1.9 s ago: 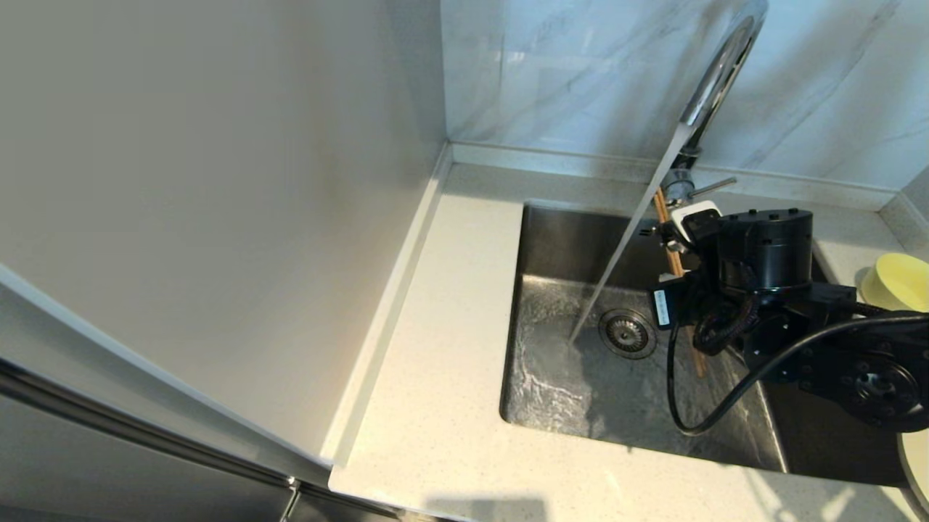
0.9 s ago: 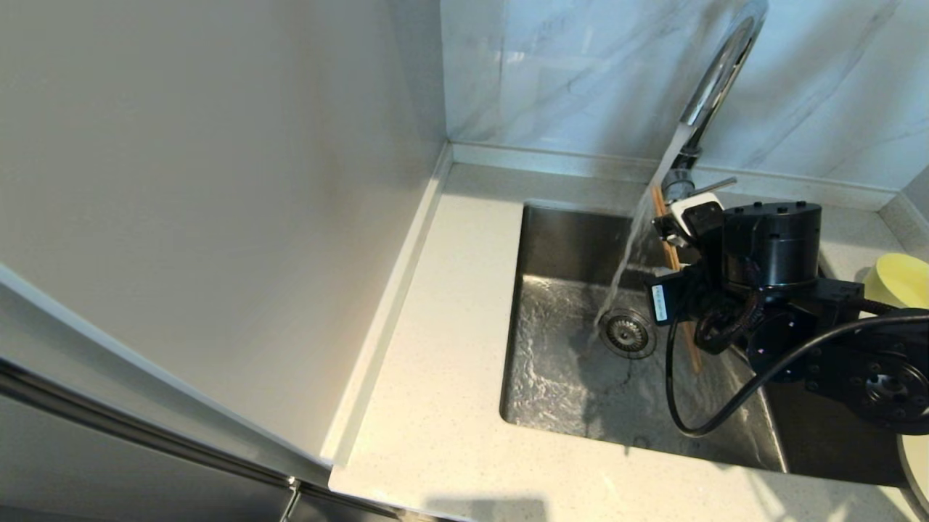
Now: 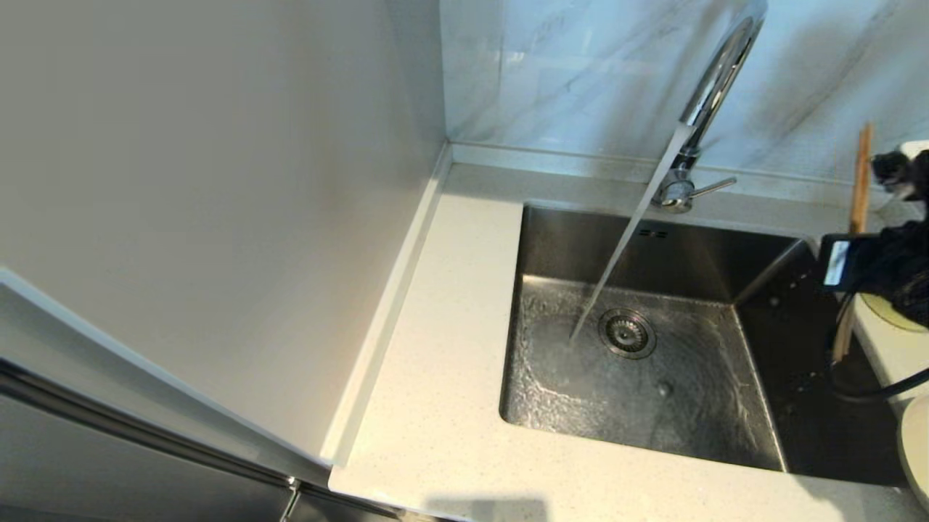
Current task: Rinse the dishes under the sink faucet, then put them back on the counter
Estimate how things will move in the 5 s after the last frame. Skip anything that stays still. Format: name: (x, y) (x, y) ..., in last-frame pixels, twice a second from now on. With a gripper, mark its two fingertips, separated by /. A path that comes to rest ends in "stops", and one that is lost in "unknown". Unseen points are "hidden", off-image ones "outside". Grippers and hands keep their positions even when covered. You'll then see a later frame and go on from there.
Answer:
pair of wooden chopsticks: (855, 244) (887, 265) (901, 293) (913, 221) (926, 125) (926, 149) (926, 173) (924, 202) (919, 237) (916, 247) (915, 246)
robot's right gripper: (832, 221)/(843, 221) (906, 184)/(918, 186) (883, 252)/(895, 254) outside outside outside outside outside (928, 270)/outside (922, 265)/outside (924, 258)/outside

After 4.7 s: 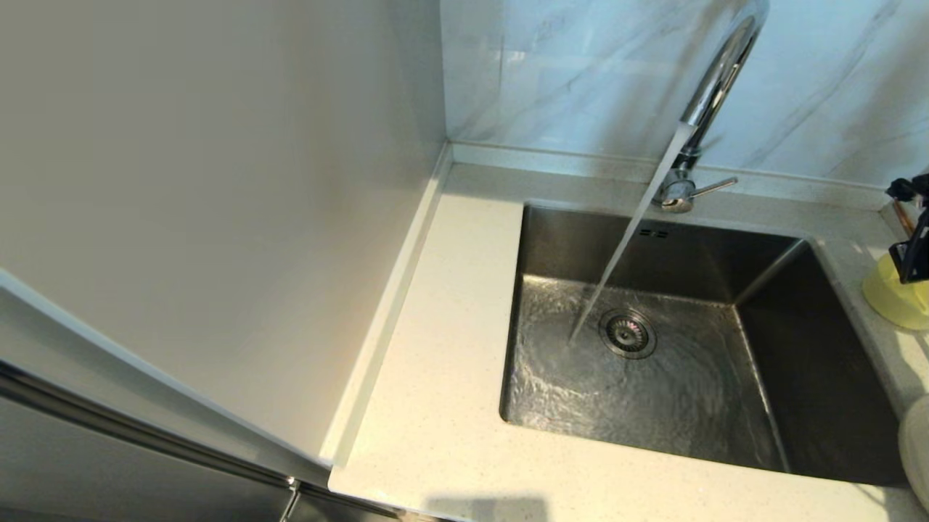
pair of wooden chopsticks: (916, 245) (915, 246) (910, 252) (905, 260) stops
robot's right gripper: (924, 260)/outside (922, 260)/outside (917, 265)/outside (894, 265)/outside (915, 247)/outside outside outside outside (886, 441)/outside (876, 414)/outside (892, 430)/outside

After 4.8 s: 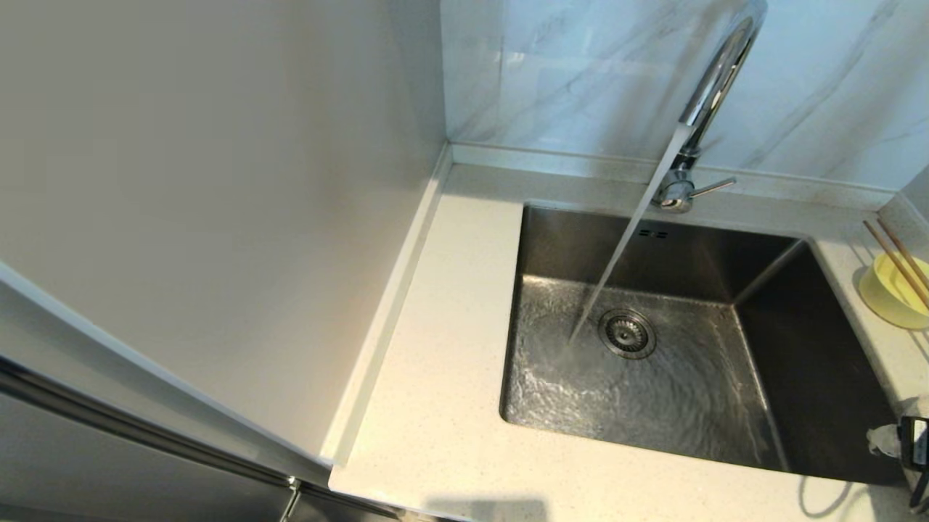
white plate: (917, 454) (918, 453) (917, 456) (893, 465) (832, 425) (750, 349) (665, 298) (651, 291) (637, 285) (655, 319) (639, 297)
robot's right gripper: (878, 424)/outside (920, 436)/(925, 437) (909, 444)/(914, 445) (871, 489)/(875, 488) (810, 432)/(812, 430) (738, 318)/(740, 316) (633, 285)/(634, 284) (603, 258)/(605, 257) (603, 243)/(605, 243) (638, 283)/(640, 283) (633, 223)/(634, 224)

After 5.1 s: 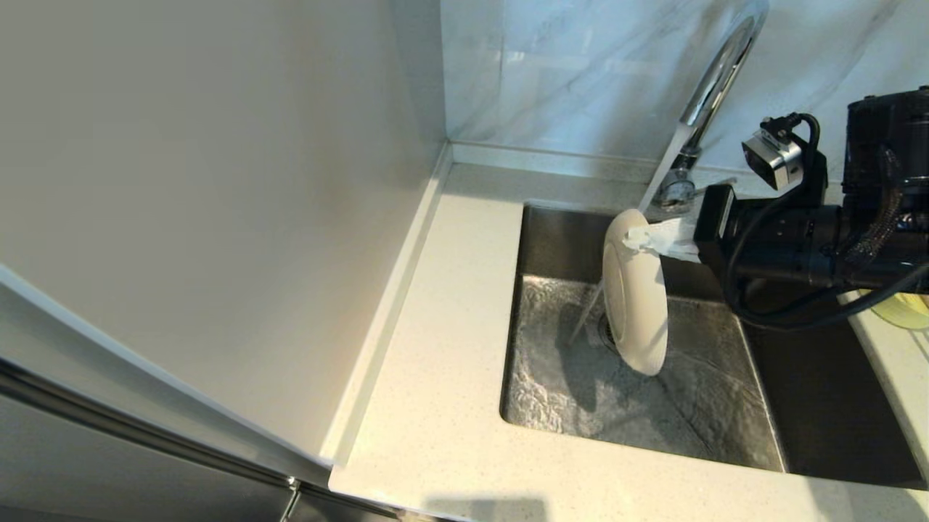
white plate: (636, 291) (647, 285) (682, 299) (799, 337) (858, 416) hidden (923, 422) hidden hidden hidden hidden
robot's right gripper: (631, 220)/(632, 221) (643, 216)/(644, 218) (667, 226)/(668, 227) (799, 243)/(801, 244) (821, 361)/(823, 362) outside outside outside outside outside outside

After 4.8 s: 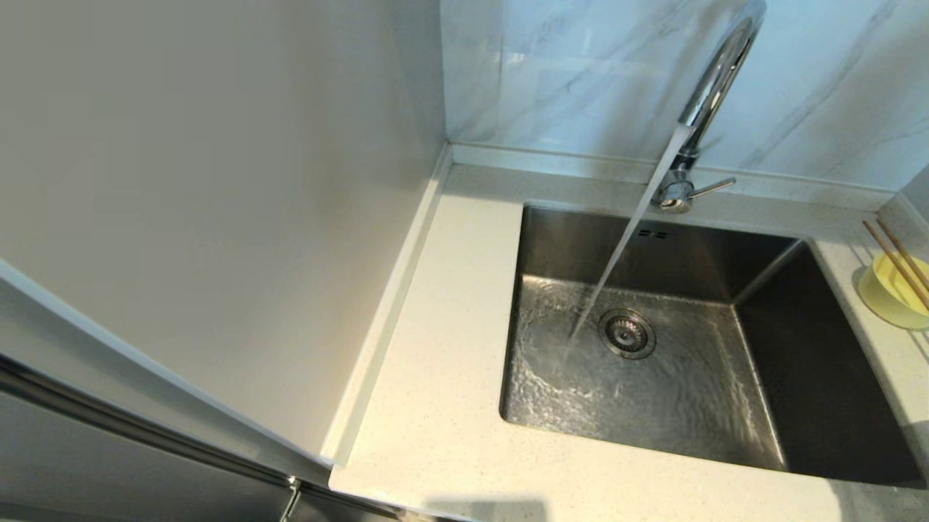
robot's right gripper: outside outside outside (918, 426)/(921, 426) (920, 422)/(924, 422) (927, 423)/outside outside outside outside (901, 420)/outside (905, 387)/outside

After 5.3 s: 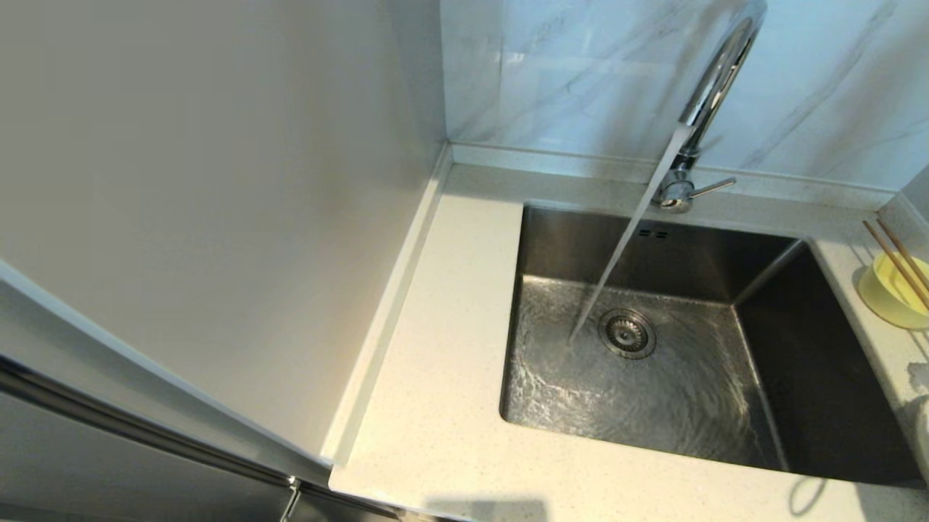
robot's right gripper: (921, 357)/outside outside (914, 248)/(916, 248) (787, 246)/(789, 248) (748, 224)/(749, 225) (721, 202)/(723, 203) (717, 183)/(719, 183) (727, 161)/(728, 161) (736, 159)/(738, 160) (737, 181)/(739, 181) (726, 170)/(727, 171)

